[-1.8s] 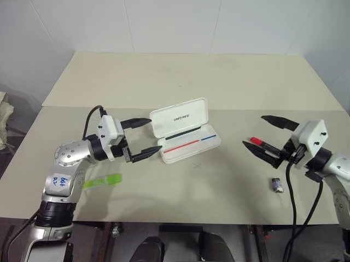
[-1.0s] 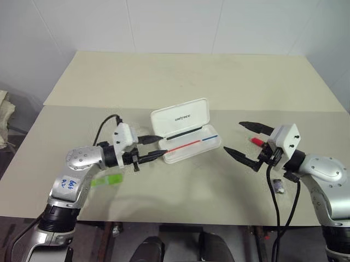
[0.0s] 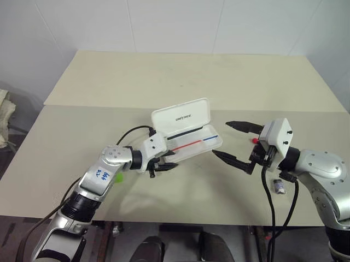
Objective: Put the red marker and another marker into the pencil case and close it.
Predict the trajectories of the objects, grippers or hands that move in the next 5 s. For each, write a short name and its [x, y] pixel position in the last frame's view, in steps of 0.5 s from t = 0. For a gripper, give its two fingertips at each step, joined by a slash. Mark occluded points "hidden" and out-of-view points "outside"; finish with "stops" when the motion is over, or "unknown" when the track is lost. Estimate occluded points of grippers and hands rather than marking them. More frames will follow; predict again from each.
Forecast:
white pencil case: [185, 131] [190, 135] [195, 139] [200, 143] [203, 147] stops
red-capped black marker: [268, 148] [268, 148] [268, 148] [268, 148] [268, 148] [268, 148] [268, 148] [268, 148] [268, 148] [268, 148] [259, 123]
left gripper: [176, 153]/[178, 164] [178, 158]/[180, 166] [180, 162]/[182, 168] [183, 167]/[184, 172] [185, 168]/[186, 179] [190, 159]/[193, 181] [194, 151]/[198, 177] [185, 145]/[189, 172] [169, 139]/[172, 168] [153, 133]/[155, 163] [148, 136]/[153, 164]
right gripper: [225, 123]/[212, 151] [228, 122]/[214, 149] [230, 120]/[216, 148] [232, 120]/[217, 148] [231, 121]/[216, 148] [228, 120]/[214, 147] [229, 120]/[215, 147] [239, 126]/[227, 148] [253, 136]/[244, 151] [267, 145]/[262, 154] [257, 121]/[254, 127]

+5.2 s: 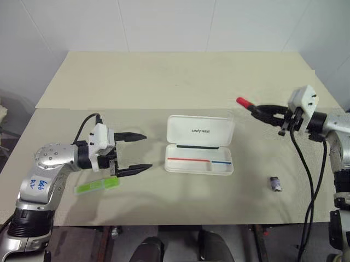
red-capped black marker: [256, 110] [207, 132] [194, 147] [193, 153] [193, 153] [195, 154] stops
green highlighter: [97, 185] [97, 185] [97, 185] [97, 185] [98, 185] [100, 185] [103, 185] [118, 179] [152, 168] [185, 157] [189, 162]
left gripper: [147, 138]/[153, 165] [145, 140]/[152, 167] [144, 142]/[152, 168] [143, 142]/[151, 167] [133, 147]/[142, 171] [121, 161]/[127, 179] [109, 174]/[112, 187] [115, 175]/[117, 186] [148, 164]/[150, 175] [181, 153]/[184, 164] [184, 156]/[187, 168]
right gripper: [254, 108]/[251, 114] [205, 128]/[204, 135] [191, 141]/[190, 151] [191, 138]/[191, 161] [200, 130]/[199, 159] [209, 127]/[206, 156] [218, 124]/[213, 154] [224, 123]/[218, 152] [231, 127]/[222, 155] [237, 131]/[227, 157] [241, 135]/[230, 161]

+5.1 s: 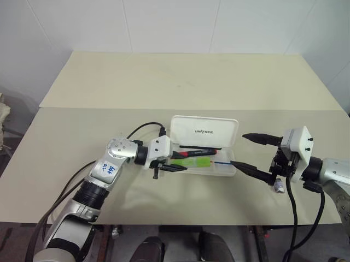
small purple and black eraser: [280, 186] [280, 186] [280, 186] [280, 186] [280, 186] [280, 186] [279, 186] [273, 178] [240, 159] [220, 160] [220, 165]
left gripper: [185, 157]/[188, 169] [190, 152]/[192, 179] [183, 150]/[184, 177] [165, 147]/[167, 175] [167, 145]/[171, 172] [169, 142]/[172, 170] [169, 140]/[172, 169] [169, 139]/[172, 168] [166, 143]/[170, 171] [161, 146]/[166, 173] [159, 145]/[165, 173]
right gripper: [242, 135]/[230, 162] [242, 131]/[228, 157] [254, 142]/[240, 165] [276, 164]/[261, 182] [283, 165]/[262, 177] [287, 181]/[263, 186] [284, 188]/[264, 189] [276, 176]/[268, 178] [241, 157]/[236, 161] [219, 156]/[217, 163] [218, 161]/[217, 167]

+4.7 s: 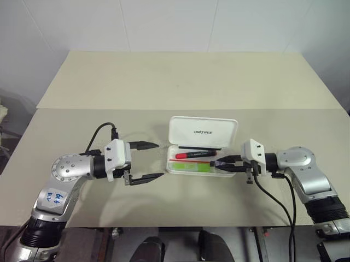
white pencil case: [202, 145] [202, 145] [203, 146] [204, 147] [204, 148] [204, 148] [204, 148] [204, 148] [204, 153] [204, 159] [204, 162]
small purple and black eraser: [219, 164] [220, 165] [222, 167] [223, 169] [224, 171] stops
left gripper: [159, 146]/[165, 174] [160, 145]/[165, 172] [159, 144]/[165, 171] [159, 143]/[164, 170] [159, 140]/[165, 167] [148, 135]/[153, 159] [151, 136]/[151, 138] [159, 120]/[160, 122] [170, 131]/[170, 133] [181, 142]/[181, 144] [190, 152]/[190, 154]
right gripper: [217, 160]/[216, 166] [219, 162]/[218, 168] [219, 153]/[217, 165] [219, 144]/[217, 163] [219, 132]/[217, 157] [253, 134]/[243, 159] [267, 141]/[256, 164] [272, 133]/[258, 157] [270, 129]/[255, 153] [267, 126]/[251, 150] [262, 123]/[245, 146]

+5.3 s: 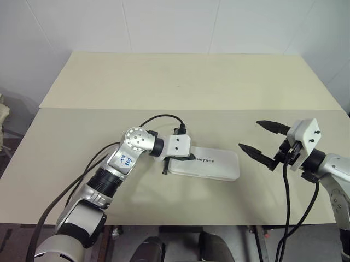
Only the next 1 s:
left gripper: [195, 156]/[195, 158] [190, 151]/[190, 153] [143, 126]/[150, 151]

